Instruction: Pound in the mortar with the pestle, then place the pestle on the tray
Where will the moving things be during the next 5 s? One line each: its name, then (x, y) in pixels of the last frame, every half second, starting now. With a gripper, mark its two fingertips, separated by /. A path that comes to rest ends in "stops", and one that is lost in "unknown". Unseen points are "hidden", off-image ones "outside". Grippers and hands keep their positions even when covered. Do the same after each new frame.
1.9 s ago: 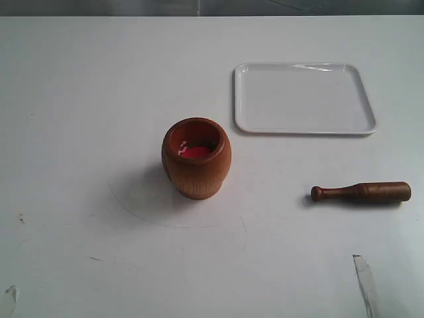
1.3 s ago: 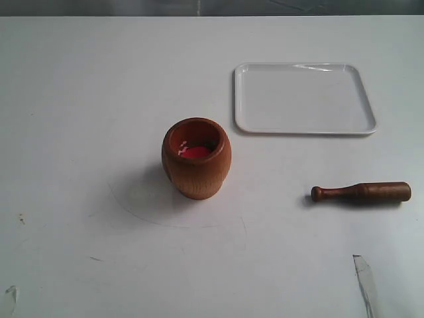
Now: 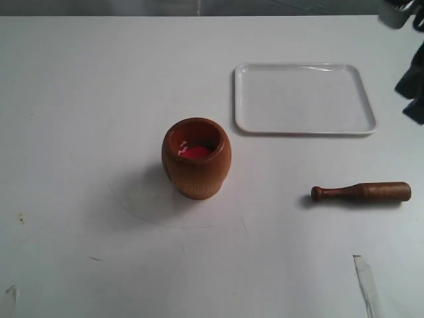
brown wooden pestle: (362, 192) (362, 192) (362, 192) (362, 193) (343, 148) (319, 91) (265, 83) (215, 81) (191, 116) (187, 77) (193, 114)
robot's right gripper: (402, 92)/(402, 92) (356, 177)/(356, 173) (334, 195)/(334, 164) (332, 204)/(331, 178) (341, 200)/(340, 188) (294, 80)/(304, 69) outside (204, 74)/(215, 63) (178, 105)/(187, 94) (179, 79)/(189, 67) (187, 119)/(196, 108)

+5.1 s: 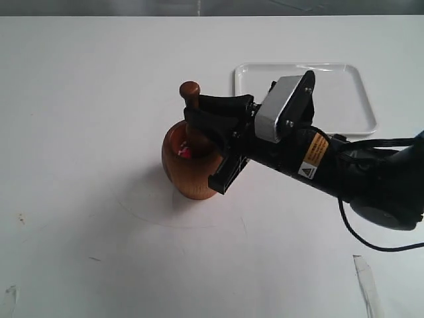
brown wooden pestle: (195, 126) (203, 58) (199, 72) (197, 95) (193, 124) (266, 1) (331, 46) (317, 81) (314, 95) (313, 108) (316, 119)
robot's right gripper: (187, 112)/(197, 101) (194, 52)/(206, 38) (189, 60)/(201, 47) (187, 84)/(198, 72) (186, 110)/(195, 100) outside (301, 28)/(313, 17) (289, 84)/(291, 73) (292, 97)/(294, 88) (292, 70)/(313, 35) outside

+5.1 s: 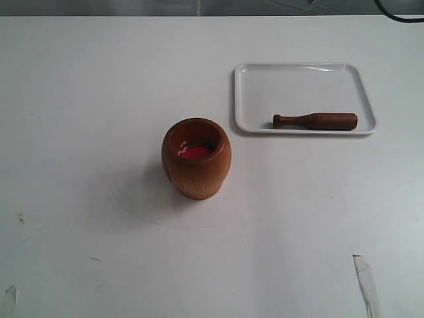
robot's right gripper: outside outside outside outside (422, 128)/(422, 128) outside outside outside outside outside outside

